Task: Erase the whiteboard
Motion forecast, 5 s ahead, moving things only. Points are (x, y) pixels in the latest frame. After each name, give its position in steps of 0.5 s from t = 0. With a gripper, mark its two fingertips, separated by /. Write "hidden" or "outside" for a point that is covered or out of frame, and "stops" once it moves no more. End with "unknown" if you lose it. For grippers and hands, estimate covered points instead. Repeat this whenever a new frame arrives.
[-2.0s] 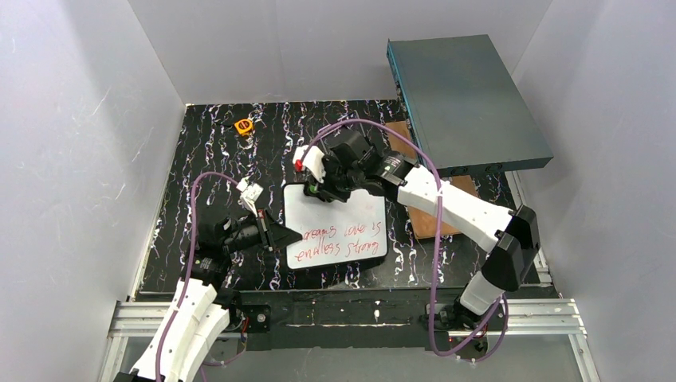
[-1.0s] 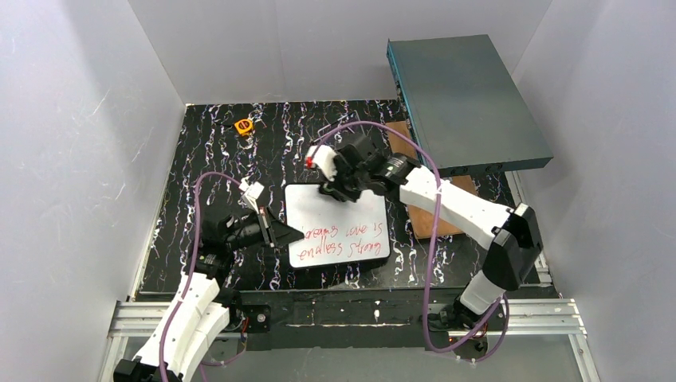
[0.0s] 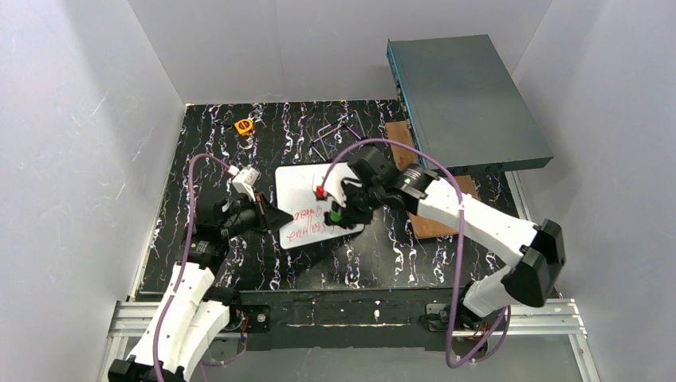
whiteboard with red writing: (320, 204) (270, 173) (249, 183) (239, 201) (248, 211) (256, 210) (262, 208) (266, 208) (276, 207) (287, 196) (312, 193)
green and black eraser: (339, 219) (336, 248) (328, 254) (327, 251) (328, 240) (328, 228) (328, 235) (323, 241) (325, 235) stops
robot's left gripper: (292, 216)/(293, 216) (256, 196)/(258, 196) (228, 200)/(231, 200) (223, 207)/(225, 207) (231, 210)/(233, 210) (237, 208)/(240, 208) (239, 206)/(241, 206) (244, 208)/(246, 207) (248, 210)/(249, 209) (262, 186)/(264, 186) (287, 189)/(288, 190)
robot's right gripper: (343, 220)/(343, 220) (344, 247)/(344, 246) (331, 257)/(333, 238) (335, 249)/(338, 233) (334, 243)/(339, 224) (333, 230)/(339, 215) (332, 237)/(340, 221) (327, 238)/(335, 221) (326, 232)/(331, 214) (342, 214)/(338, 189) (366, 215)/(360, 187)

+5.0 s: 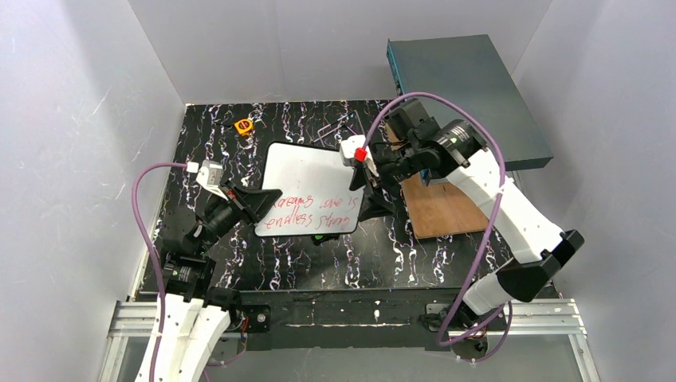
whiteboard with red writing: (311, 191) (326, 209) (329, 215) (332, 216) (335, 215) (338, 219) (343, 219) (365, 197) (370, 192) stops
robot's left gripper: (279, 188)/(281, 189) (296, 203)/(297, 204) (298, 209)/(298, 210) (299, 209)/(299, 211) (300, 207)/(300, 209) (301, 210)/(302, 212) (293, 196)/(302, 207) (278, 210)/(300, 214) (306, 232)/(323, 250) (320, 232)/(331, 249) (324, 222)/(335, 239)
robot's right gripper: (357, 218)/(350, 190) (369, 213)/(366, 187) (365, 214)/(361, 189) (363, 205)/(365, 182) (360, 216)/(359, 197) (356, 212)/(356, 212) (357, 209)/(357, 209) (375, 191)/(375, 191) stops

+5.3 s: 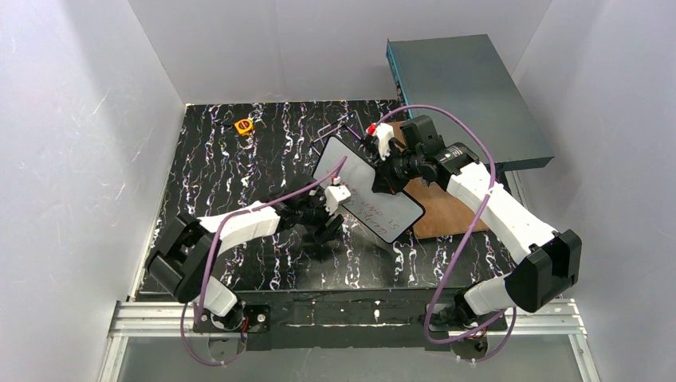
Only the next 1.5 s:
green and black eraser: (328, 228) (330, 226) (326, 223) (315, 221)
robot's left gripper: (325, 221)/(335, 238) (326, 226)/(333, 236) (327, 230)/(329, 232) (311, 220)/(313, 222)

